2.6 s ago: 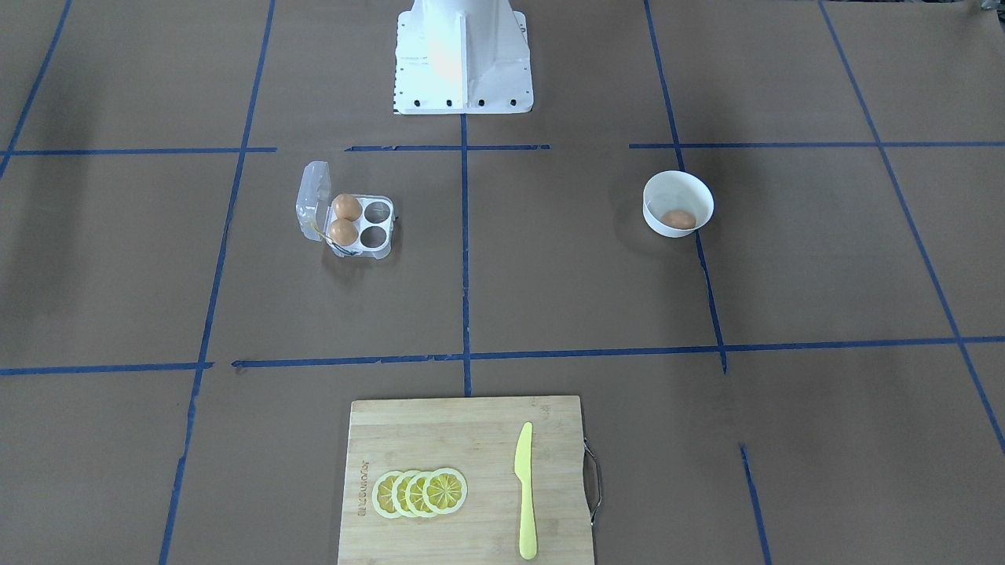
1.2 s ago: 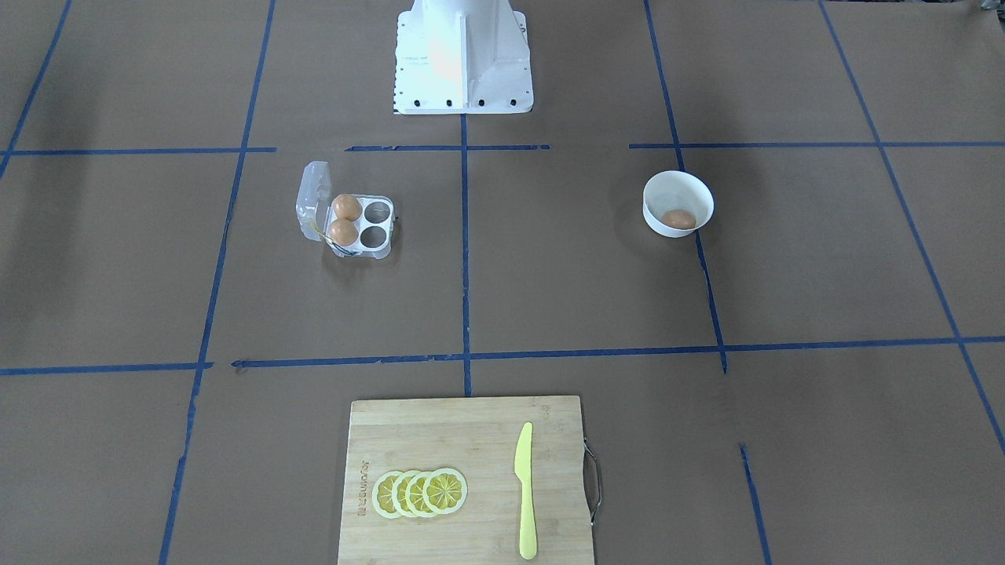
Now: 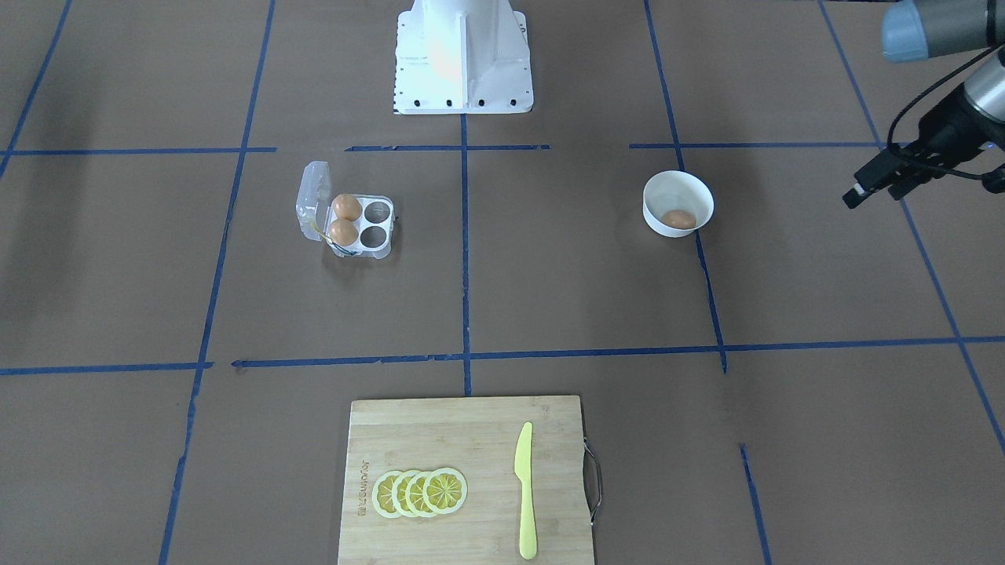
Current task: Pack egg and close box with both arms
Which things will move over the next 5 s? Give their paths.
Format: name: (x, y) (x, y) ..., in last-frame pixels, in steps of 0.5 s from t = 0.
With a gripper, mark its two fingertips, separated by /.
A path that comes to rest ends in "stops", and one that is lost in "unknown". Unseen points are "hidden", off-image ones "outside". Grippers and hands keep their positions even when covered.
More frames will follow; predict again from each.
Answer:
robot's left gripper: (896, 198)/(853, 204) (788, 190)/(760, 210) (729, 191)/(716, 222) (698, 195)/(689, 226) (686, 195)/(678, 225) (682, 195)/(674, 223) stops

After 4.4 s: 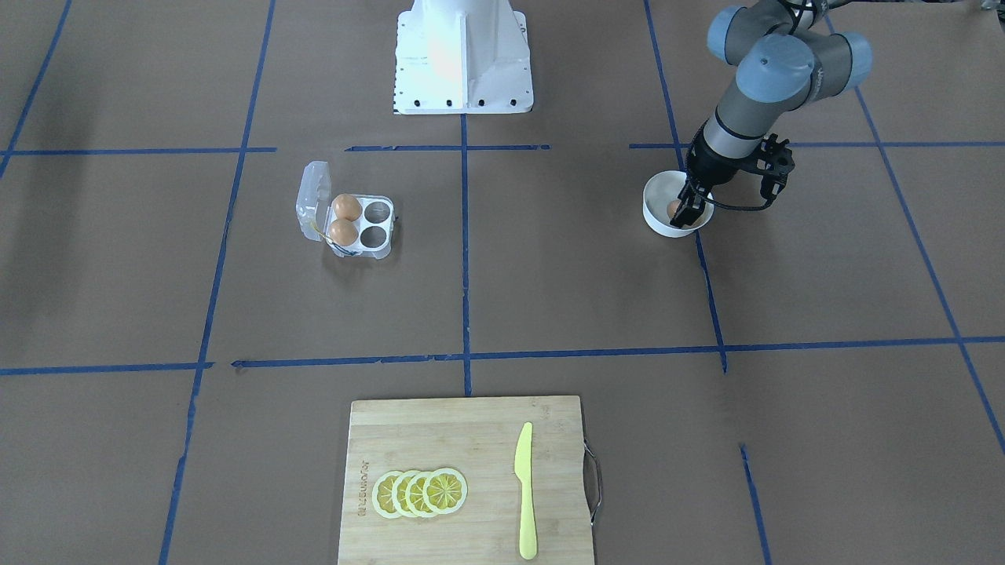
brown egg: (680, 210) (681, 204) (681, 197) (599, 200) (499, 206) (407, 210) (394, 207) (381, 204) (376, 205) stops
robot's left gripper: (681, 200)/(674, 224) (680, 202)/(673, 222) (677, 194)/(669, 213) (615, 184)/(602, 203) (502, 193)/(484, 207) (412, 198)/(389, 208) (390, 188)/(366, 196) (383, 189)/(359, 197) (389, 188)/(353, 200) (406, 198)/(367, 209) (513, 210)/(473, 213)
robot's right gripper: outside outside outside outside outside outside outside outside outside outside (73, 213)/(14, 225)

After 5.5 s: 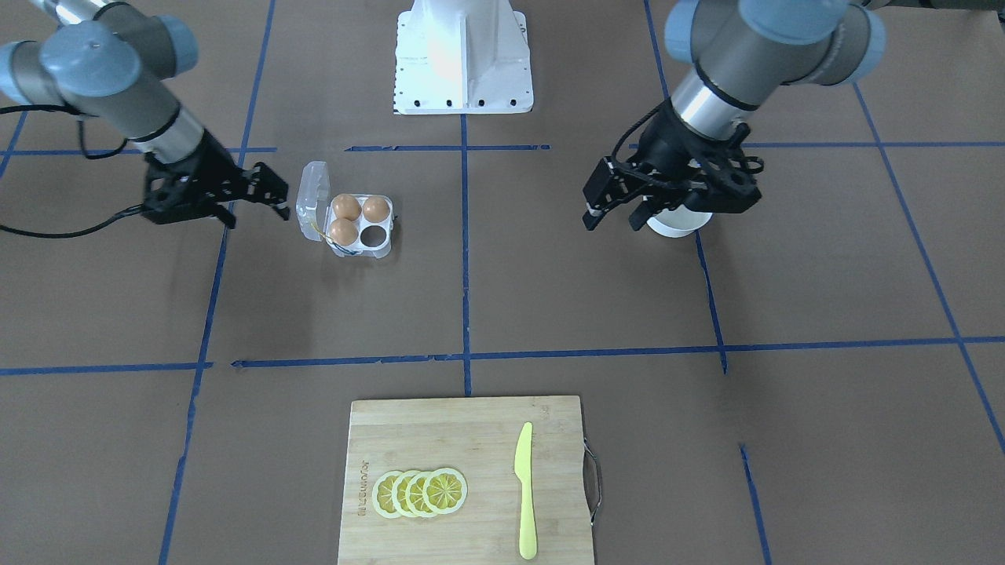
clear plastic egg box: (347, 217) (360, 219) (372, 221) stops
robot's left gripper: (627, 226)/(585, 225) (762, 244)/(718, 239) (904, 235)/(853, 227) outside/(960, 202) outside outside outside outside outside outside outside
robot's right gripper: (283, 216)/(233, 224) (407, 176)/(358, 185) (379, 180)/(326, 186) (221, 207)/(165, 214) (3, 201)/outside outside outside outside stops

